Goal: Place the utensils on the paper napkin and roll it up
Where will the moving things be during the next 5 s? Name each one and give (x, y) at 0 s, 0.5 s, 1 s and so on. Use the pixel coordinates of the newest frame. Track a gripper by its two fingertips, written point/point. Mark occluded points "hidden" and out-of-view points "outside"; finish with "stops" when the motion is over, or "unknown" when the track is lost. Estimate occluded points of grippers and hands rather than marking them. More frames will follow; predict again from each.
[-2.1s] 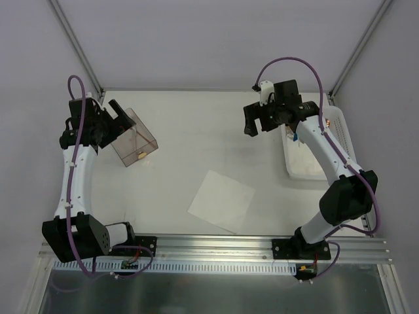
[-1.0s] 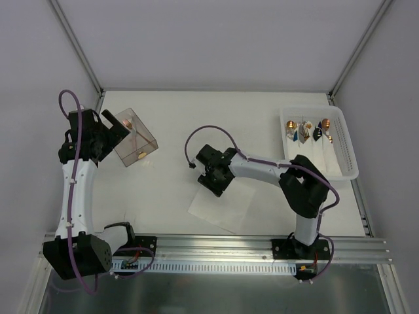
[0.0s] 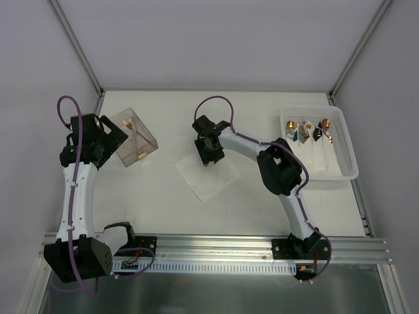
white paper napkin: (207, 170) (213, 165) stops
pink-handled knife: (134, 133) (134, 133) (134, 133) (134, 133) (134, 133) (133, 133) (124, 124) (171, 122) (214, 142) (218, 148) (216, 149)
robot's left gripper: (109, 155)/(126, 136) (112, 152)/(130, 137) (114, 132)/(128, 122) (123, 133)/(132, 130) (130, 139)/(136, 138) (135, 141)/(135, 141) (123, 120)/(124, 120) (193, 117)/(194, 117) (216, 143)/(217, 143) (219, 152)/(220, 152) (217, 152)/(218, 152)
robot's right gripper: (207, 165)/(215, 162) (210, 160)/(218, 157) (199, 153)/(217, 146) (228, 143)/(245, 140) (247, 151)/(266, 151) (250, 150)/(269, 151) (250, 148)/(268, 150) (259, 147)/(277, 151) stops

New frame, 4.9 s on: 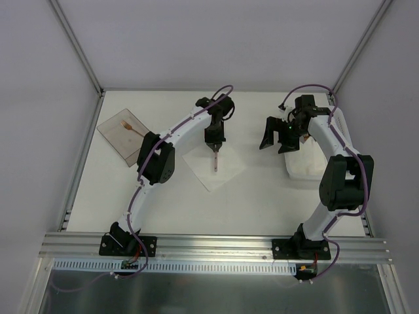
robot's left gripper: (217, 151)/(218, 151) (216, 154)/(217, 154) (217, 154)/(218, 154) (218, 154)/(219, 154) (220, 158)/(220, 158) (219, 159)/(220, 159) (217, 159)/(222, 159) (199, 126)/(209, 124) (127, 120)/(133, 114) (136, 134)/(139, 129) (134, 135)/(137, 131)

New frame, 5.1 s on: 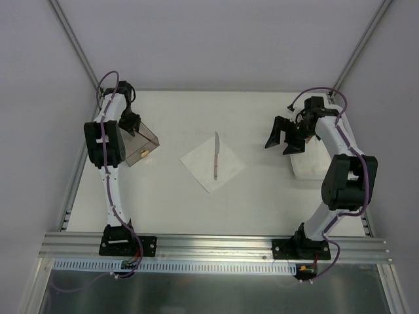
copper fork: (139, 133) (138, 132) (141, 123) (174, 128) (205, 148) (210, 149) (210, 150) stops
robot's left gripper: (135, 135)/(138, 131) (137, 135)/(137, 135) (127, 111)/(128, 111) (184, 121)/(184, 121) (209, 147)/(209, 147) (212, 146)/(213, 146) (213, 149)/(213, 149) stops

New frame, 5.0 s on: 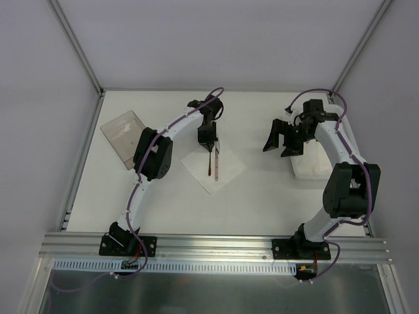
robot's left gripper: (212, 151)/(212, 151) (214, 153)/(214, 153) (213, 153)/(214, 153) (212, 153)/(216, 153) (201, 123)/(212, 123) (180, 129)/(191, 125) (175, 136)/(186, 130) (170, 137)/(181, 131) (170, 138)/(181, 131) (170, 139)/(181, 132) (168, 141)/(180, 134)
robot's right gripper: (264, 150)/(281, 155) (264, 151)/(281, 156) (264, 151)/(281, 156) (264, 151)/(281, 156) (257, 151)/(272, 153) (227, 184)/(236, 167) (220, 189)/(230, 170) (215, 196)/(219, 183) (212, 199)/(214, 187) (212, 193)/(214, 183) (209, 200)/(211, 187)

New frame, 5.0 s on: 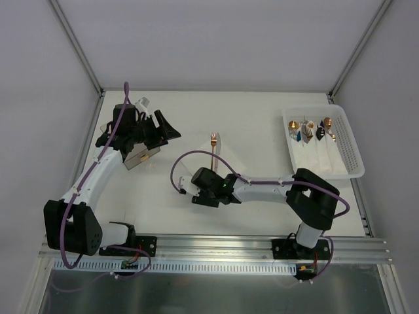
robot's left gripper: (168, 141)/(180, 134) (168, 142)/(180, 135) (167, 145)/(181, 138) (165, 153)/(180, 145) (159, 165)/(170, 158) (163, 169)/(169, 165) (187, 177)/(188, 176) (198, 171)/(199, 171) (204, 169)/(205, 168) (204, 173)/(205, 172) (205, 169)/(205, 168)
robot's right gripper: (209, 199)/(211, 188) (211, 190)/(211, 190) (207, 194)/(207, 194) (210, 184)/(210, 184) (209, 184)/(209, 184) (209, 176)/(209, 176) (211, 173)/(211, 173) (213, 170)/(213, 170) (215, 166)/(215, 166) stops

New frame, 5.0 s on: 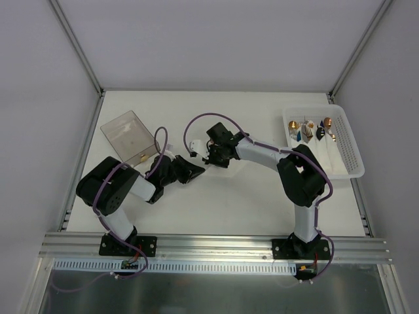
robot's right gripper: (217, 165)/(217, 165) (219, 163)/(219, 163) (217, 163)/(218, 161) (226, 158)/(227, 157) (223, 168)/(224, 167) (225, 172)/(225, 172) (226, 172)/(227, 172) (241, 152)/(248, 152) (241, 153)/(251, 155) (233, 158)/(240, 162) (229, 158)/(234, 164)

